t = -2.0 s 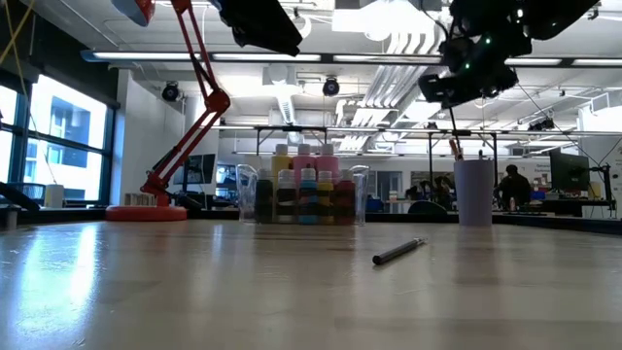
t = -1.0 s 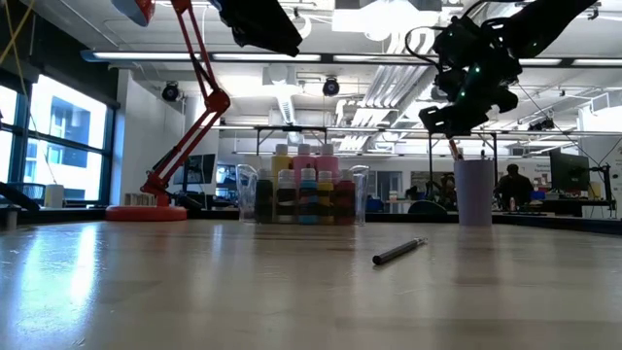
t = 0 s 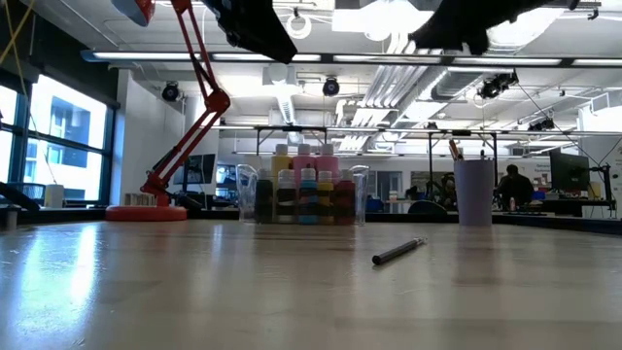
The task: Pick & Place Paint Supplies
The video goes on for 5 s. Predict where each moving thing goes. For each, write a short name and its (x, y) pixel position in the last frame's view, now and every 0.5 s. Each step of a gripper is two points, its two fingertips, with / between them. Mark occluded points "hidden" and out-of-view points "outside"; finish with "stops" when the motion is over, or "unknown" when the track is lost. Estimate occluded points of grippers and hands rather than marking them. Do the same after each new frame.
black paintbrush with silver ferrule: (399, 252) (399, 252) (399, 252) (399, 252) (399, 252) (399, 252) (399, 252) (399, 252) (369, 245) (340, 239) (318, 234)
robot's left gripper: (291, 62)/(295, 56) (292, 61)/(298, 51) (303, 73)/(310, 66) (303, 89)/(306, 87) (324, 59)/(324, 58) (377, 103)/(378, 102) (431, 187)/(432, 185) (414, 213)/(414, 213) (413, 251)/(413, 251) (396, 249)/(396, 249) (379, 154)/(379, 154)
robot's right gripper: (409, 40)/(414, 47) (433, 30)/(422, 45) (437, 30)/(436, 31) (447, 63)/(447, 63) (463, 55)/(463, 55) (465, 39)/(465, 39) (464, 46)/(464, 46) stops

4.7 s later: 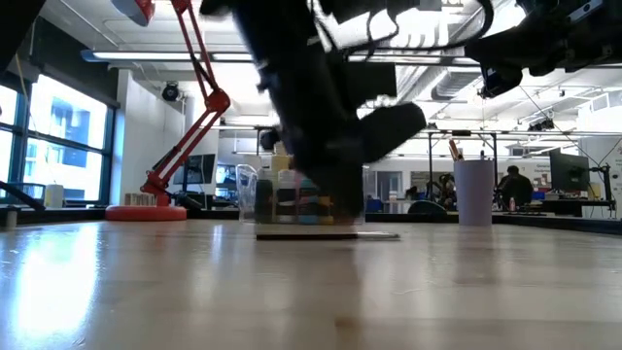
black paintbrush with silver ferrule: (328, 236) (311, 232) (294, 228) (295, 228) (294, 228) (296, 228) (300, 228) (304, 228) (306, 228) (307, 228) (317, 228)
robot's left gripper: (356, 218)/(356, 218) (323, 128)/(323, 128) (242, 117)/(242, 117) (268, 190)/(268, 190) (274, 195)/(274, 194) (278, 200)/(284, 196) (273, 228)/(279, 228) (270, 233)/(276, 235) (268, 242)/(271, 244) (270, 244)/(270, 244) (282, 229)/(282, 229)
robot's right gripper: (464, 48)/(464, 48) (467, 64)/(467, 64) (457, 82)/(457, 82) (455, 79)/(455, 79) (454, 84)/(454, 84) (455, 88)/(455, 88) stops

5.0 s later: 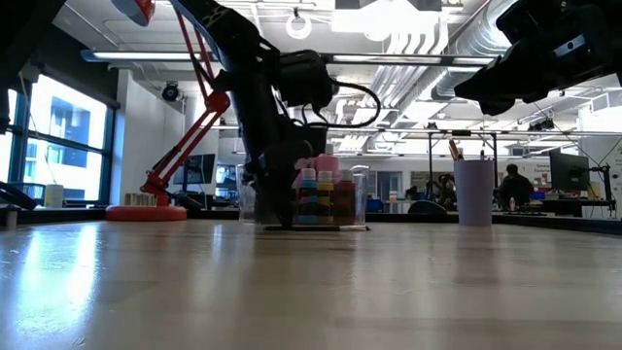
black paintbrush with silver ferrule: (317, 228) (320, 229) (322, 229) (322, 229) (322, 229) (322, 228) (323, 226) (324, 224) (325, 216) (335, 155) (361, 56)
robot's left gripper: (282, 229)/(282, 229) (292, 215)/(292, 215) (348, 187)/(351, 186) (357, 184)/(365, 180) (372, 198)/(380, 198) (369, 226)/(376, 227) (362, 235)/(369, 238) (368, 251)/(369, 251) (371, 224)/(371, 224) (384, 165)/(384, 165) (390, 49)/(390, 49)
robot's right gripper: (454, 90)/(454, 90) (454, 91)/(454, 91) (469, 89)/(469, 89) (482, 59)/(482, 59) (482, 50)/(481, 50) (481, 49)/(481, 49) (481, 48)/(480, 48) (481, 48)/(480, 48) (481, 48)/(480, 48) (482, 55)/(482, 55) (474, 48)/(474, 48)

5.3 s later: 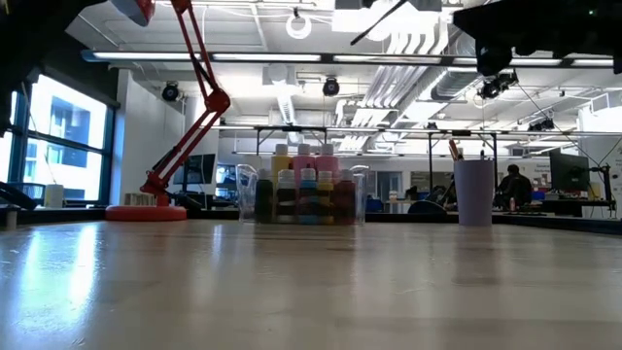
black paintbrush with silver ferrule: (390, 13) (393, 5) (394, 0) (394, 1) (394, 1) (394, 2) (394, 3) (394, 9) (394, 20) (411, 50) (427, 48)
robot's left gripper: outside outside outside outside outside outside outside outside outside outside (325, 24)/(330, 18)
robot's right gripper: (454, 16)/(454, 16) outside outside/(425, 2) outside outside outside outside outside outside (406, 39)/(406, 39) (429, 35)/(430, 35)

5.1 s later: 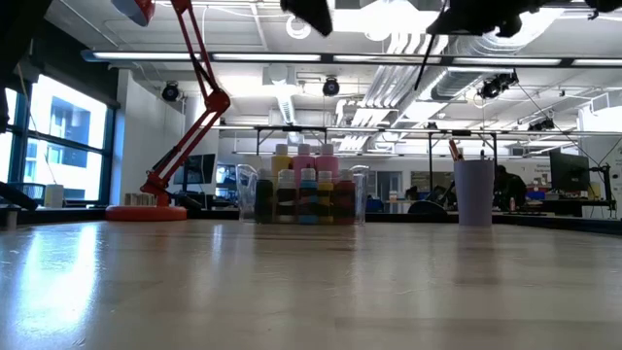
black paintbrush with silver ferrule: (430, 46) (442, 55) (459, 69) (462, 109) (464, 145) (466, 163) (469, 178) (470, 187) stops
robot's left gripper: (327, 33)/(331, 28) (313, 65)/(313, 65) (263, 82)/(263, 81) (245, 91)/(245, 91) (244, 86)/(244, 86) (244, 86)/(244, 86) (244, 86)/(244, 86) (250, 82)/(250, 82) (240, 93)/(240, 93) (244, 89)/(244, 89) (256, 72)/(256, 72)
robot's right gripper: (427, 30)/(428, 30) (440, 36)/(440, 36) (455, 58)/(456, 58) (457, 94)/(458, 94) (463, 126)/(464, 126) (459, 141)/(463, 141) (456, 135)/(469, 133) (446, 91)/(458, 91) (418, 33)/(421, 42) (418, 38)/(416, 48) (412, 61)/(412, 61)

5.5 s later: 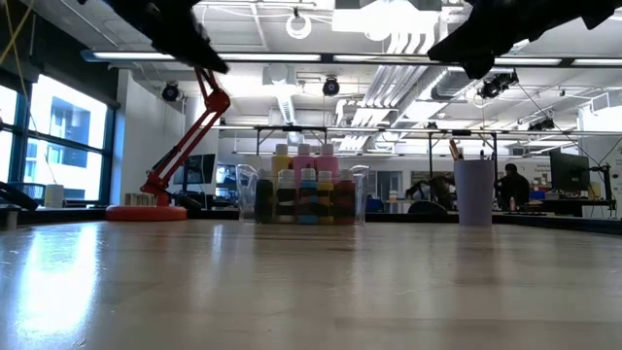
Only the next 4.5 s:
robot's left gripper: (231, 72)/(231, 72) (175, 36)/(175, 36) (136, 30)/(136, 30) (142, 47)/(142, 47) (147, 68)/(147, 68) stops
robot's right gripper: (427, 54)/(427, 54) (441, 36)/(441, 36) (472, 27)/(472, 27) (495, 5)/(495, 6) outside (522, 2)/(522, 2) (493, 47)/(493, 47) (485, 86)/(485, 87) (486, 92)/(486, 92) (485, 93)/(485, 93)

